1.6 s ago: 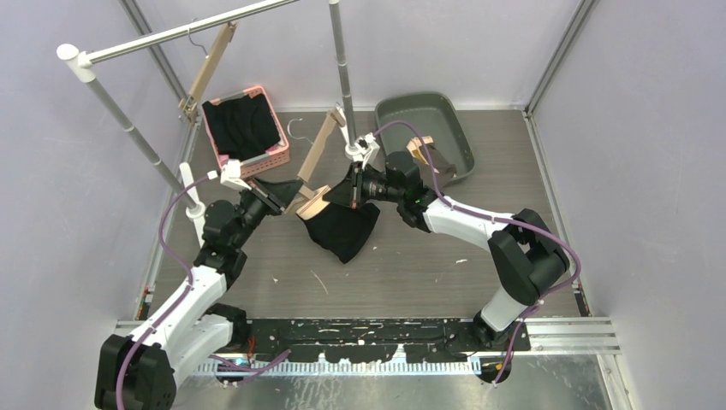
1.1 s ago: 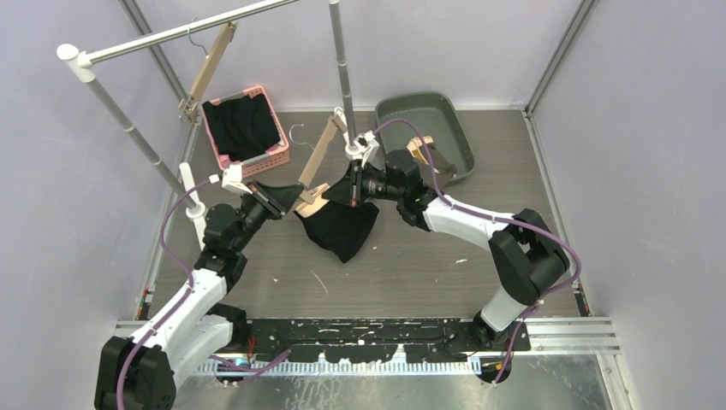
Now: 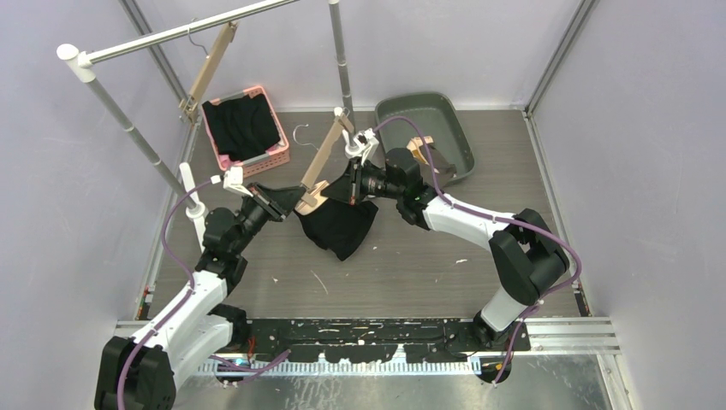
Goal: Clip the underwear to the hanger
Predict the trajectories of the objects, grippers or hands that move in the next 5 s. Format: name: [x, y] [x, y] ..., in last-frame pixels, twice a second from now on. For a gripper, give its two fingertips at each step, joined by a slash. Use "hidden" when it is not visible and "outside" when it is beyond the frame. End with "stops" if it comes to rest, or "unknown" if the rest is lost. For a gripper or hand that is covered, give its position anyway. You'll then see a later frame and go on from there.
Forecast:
wooden clip hanger: [321, 157] [321, 157] [321, 157] [321, 158] [321, 159] [321, 161] [322, 167] [322, 174] [325, 202] [327, 225] [327, 228]
black underwear with beige waistband: [337, 220] [337, 219] [336, 219] [336, 219] [336, 219] [336, 219] [338, 223] [340, 227] [340, 238] [339, 246] [342, 245]
robot's left gripper: [300, 188]/[302, 187] [301, 187]/[302, 187] [301, 188]/[302, 188] [299, 187]/[301, 187] [299, 188]/[301, 188] [298, 188]/[302, 188] [298, 189]/[303, 188] [297, 201]/[301, 200] [294, 219]/[299, 217] [281, 221]/[292, 216] [284, 214]/[298, 204]
robot's right gripper: [321, 192]/[322, 192] [321, 192]/[322, 192] [321, 191]/[321, 191] [320, 191]/[321, 191] [320, 191]/[321, 191] [320, 191]/[321, 191] [320, 192]/[321, 191] [324, 202]/[325, 202] [328, 223]/[329, 223] [330, 251]/[334, 250] [319, 212]/[332, 207]

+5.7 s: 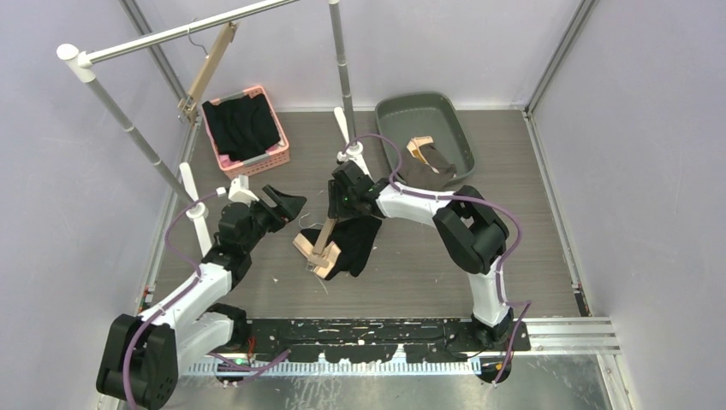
robot's left gripper: [287, 208]/[303, 198] [287, 208]/[303, 198] [289, 204]/[304, 195] [299, 203]/[311, 195] [310, 203]/[319, 195] [315, 194]/[323, 186] [316, 193]/[324, 185] [318, 193]/[325, 185] [321, 189]/[323, 187] [322, 189]/[322, 189] [313, 192]/[313, 191]
robot's right gripper: [329, 215]/[344, 214] [326, 213]/[338, 213] [326, 209]/[332, 209] [329, 210]/[334, 209] [329, 212]/[333, 211] [328, 212]/[332, 211] [327, 212]/[331, 211] [327, 212]/[331, 212] [327, 212]/[331, 212] [325, 211]/[338, 209] [345, 194]/[361, 191]

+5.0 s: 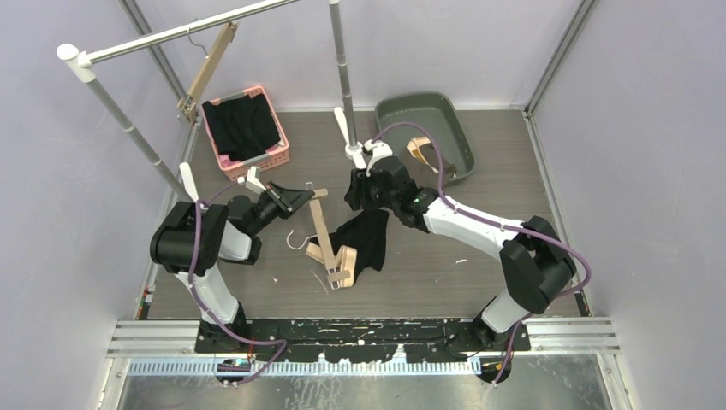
wooden clip hanger: [323, 236] [313, 240] [303, 245] [299, 245] [296, 245] [296, 244] [295, 243] [299, 243] [307, 243] stops
robot's left gripper: [311, 193]/[312, 192] [301, 198]/[301, 197] [289, 202]/[290, 201] [284, 203]/[284, 202] [282, 204]/[282, 203] [282, 205]/[282, 204] [280, 199]/[280, 198] [288, 200]/[288, 199] [297, 199]/[298, 199] stops
robot's right gripper: [346, 198]/[361, 194] [335, 222]/[348, 216] [320, 228]/[333, 220] [309, 231]/[320, 221] [307, 237]/[317, 227] [313, 232]/[313, 232] [319, 203]/[320, 203] [326, 187]/[326, 186] [330, 181]/[331, 181] stops

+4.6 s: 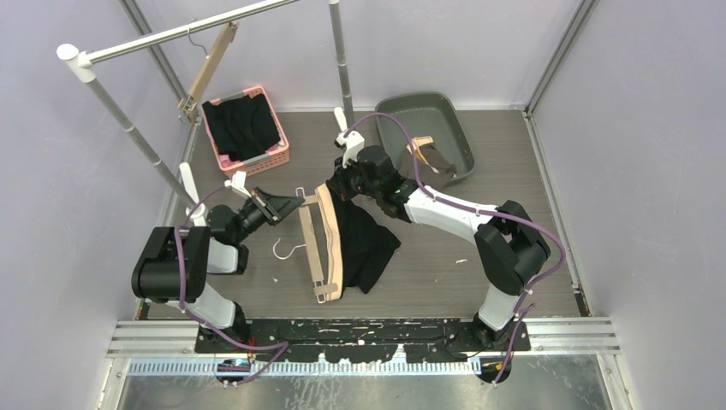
wooden clip hanger: [311, 245] [312, 245] [312, 244] [315, 243] [317, 243] [321, 240] [326, 234] [331, 227] stops
black underwear with beige waistband: [356, 240] [356, 240] [356, 240] [357, 240] [358, 239] [360, 238] [365, 234] [369, 230] [370, 232] stops
robot's left gripper: [302, 199]/[302, 199] [303, 199]/[303, 199] [303, 198]/[304, 198] [307, 198]/[307, 197] [310, 197]/[310, 197] [310, 198]/[312, 195] [310, 198]/[313, 194] [307, 198]/[311, 192] [306, 198]/[310, 192] [302, 200]/[307, 191] [281, 202]/[296, 190]
robot's right gripper: [331, 182]/[331, 182] [330, 182]/[331, 182] [330, 182]/[330, 182] [329, 182]/[329, 182] [327, 182]/[328, 181] [327, 182]/[328, 181] [328, 181]/[329, 180] [343, 174]/[344, 174] [350, 177]/[358, 175] [323, 182]/[338, 178] [329, 210]/[346, 207]

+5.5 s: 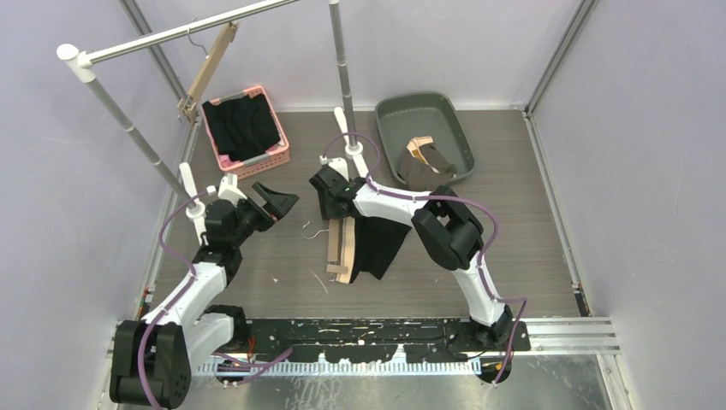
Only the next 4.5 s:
wooden clip hanger: [335, 231] [338, 231] [333, 209] [330, 204] [328, 201] [328, 201] [328, 202] [312, 198] [283, 200] [244, 204]
black underwear with beige waistband: [371, 237] [374, 237] [372, 221] [370, 217] [367, 214] [366, 214] [366, 214] [340, 213] [303, 215] [261, 220]
robot's left gripper: [279, 209]/[295, 196] [281, 208]/[297, 196] [285, 202]/[300, 194] [299, 218]/[316, 213] [311, 220]/[327, 216] [322, 215]/[332, 213] [328, 213]/[330, 213] [320, 209]/[321, 209] [284, 218]/[285, 218] [243, 218]/[245, 218]
robot's right gripper: [329, 214]/[345, 211] [330, 212]/[340, 211] [328, 185]/[338, 186] [326, 182]/[336, 184] [323, 179]/[332, 180] [324, 181]/[333, 183] [323, 181]/[332, 182] [327, 171]/[343, 173] [353, 160]/[372, 162] [362, 168]/[381, 169]

